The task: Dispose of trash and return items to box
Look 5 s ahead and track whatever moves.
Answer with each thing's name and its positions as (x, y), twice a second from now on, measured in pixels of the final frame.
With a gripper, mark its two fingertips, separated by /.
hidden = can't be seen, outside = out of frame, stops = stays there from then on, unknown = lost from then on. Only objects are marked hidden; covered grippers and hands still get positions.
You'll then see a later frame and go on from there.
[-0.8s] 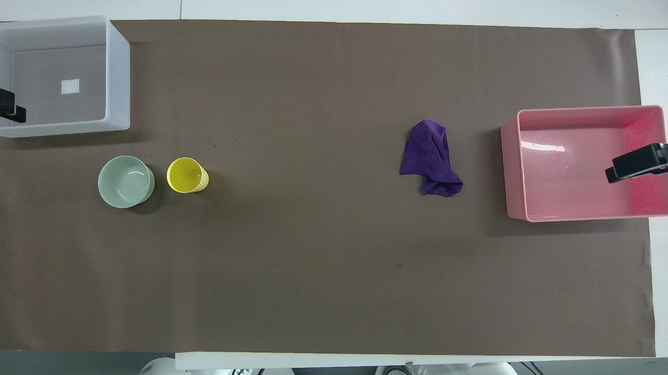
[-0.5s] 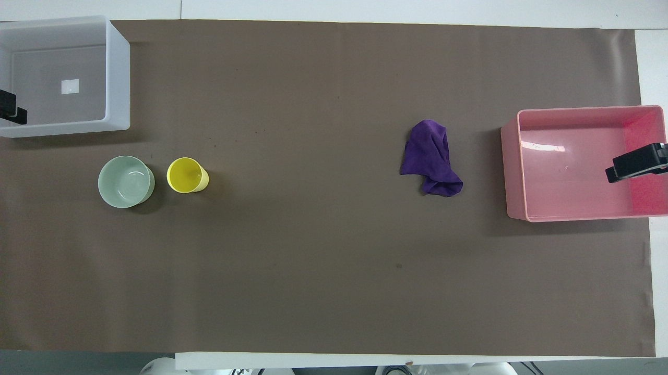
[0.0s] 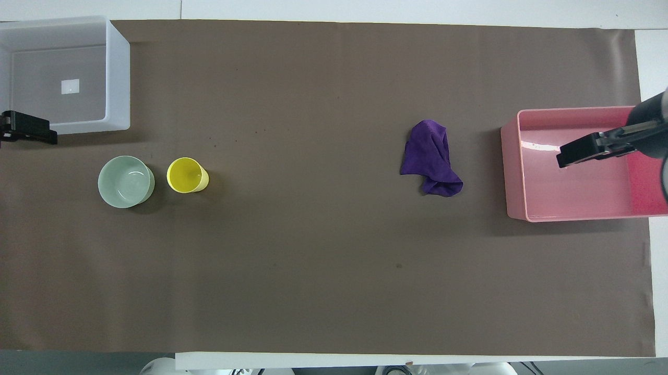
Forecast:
pale green bowl: (126, 181) (126, 181) (127, 181) (119, 175) (64, 125) (65, 74) (78, 78) stops
yellow cup: (187, 175) (187, 175) (187, 175) (187, 175) (187, 175) (187, 175) (187, 175) (187, 175) (187, 175) (186, 172) (124, 108)
purple cloth: (430, 158) (430, 158) (430, 158) (435, 158) (471, 156) (572, 165) (565, 173) (554, 175) stops
robot's left gripper: (52, 140)/outside (111, 180)/(71, 185) (128, 183)/(92, 188) (116, 184)/(106, 185) (24, 129)/(23, 129) (29, 73)/(29, 74) (55, 81)/(42, 88) (75, 83)/(35, 103) (188, 168)/(148, 177) (185, 187)/(171, 191) (133, 125)/(131, 125)
robot's right gripper: (610, 150)/(558, 160) (493, 132)/(452, 140) (452, 143)/(418, 152) (434, 148)/(426, 150) (473, 146)/(469, 147) (588, 152)/(584, 153) (571, 163)/(567, 163) (572, 166)/(555, 168) (601, 150)/(559, 156) (599, 143)/(554, 151) (632, 163)/(580, 171)

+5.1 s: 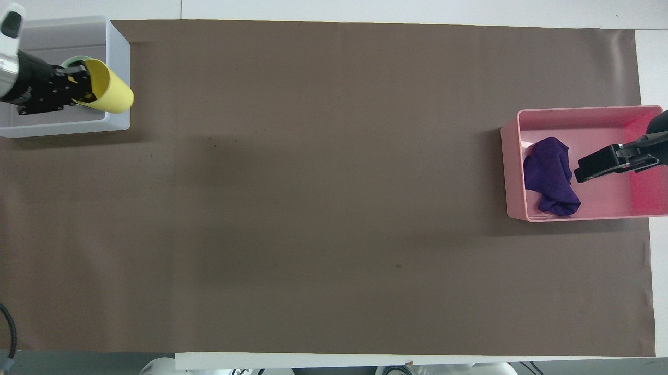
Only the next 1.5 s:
yellow cup: (102, 86) (84, 81) (76, 77) (74, 77)
robot's left gripper: (93, 101)/(92, 102) (37, 87)/(36, 87) (67, 80)/(57, 87) (64, 69)/(22, 90)

